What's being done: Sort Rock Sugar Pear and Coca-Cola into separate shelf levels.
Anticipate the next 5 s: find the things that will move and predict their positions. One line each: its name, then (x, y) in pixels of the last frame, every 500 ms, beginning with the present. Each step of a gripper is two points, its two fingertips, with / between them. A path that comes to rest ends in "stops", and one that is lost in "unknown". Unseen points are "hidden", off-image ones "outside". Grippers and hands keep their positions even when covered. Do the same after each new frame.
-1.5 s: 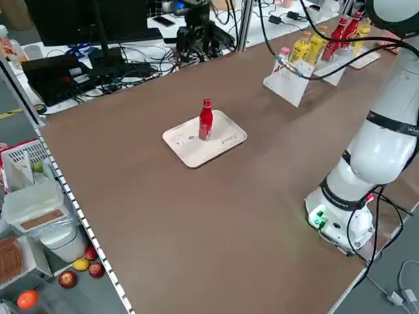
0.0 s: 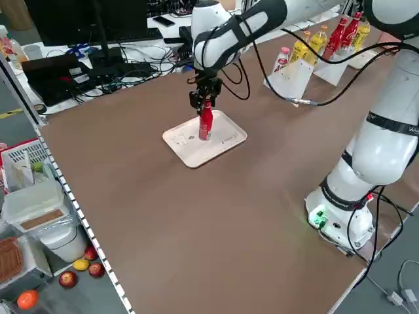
red Coca-Cola bottle: (206, 121) (205, 121) (212, 105) (234, 70) (270, 51) (306, 32) (310, 37) (314, 42) (316, 45) stops
black robot gripper: (199, 111)/(213, 105) (201, 107)/(211, 104) (210, 88)/(218, 86) (235, 50)/(243, 48) (273, 30)/(281, 28) (312, 10)/(319, 9) (315, 17)/(322, 15) (318, 23)/(325, 22) (320, 29)/(328, 27) (319, 31)/(329, 30) outside

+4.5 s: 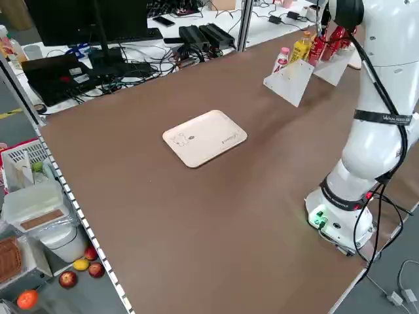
yellow pear drink bottle: hidden hidden hidden hidden (335, 22) (334, 26) (333, 31) (331, 36) stops
black robot gripper: (319, 31)/(329, 30) outside outside outside (339, 5)/(346, 5) (338, 9)/(345, 9) (336, 16)/(344, 16) (335, 20)/(344, 19) (334, 19)/(345, 17) outside outside

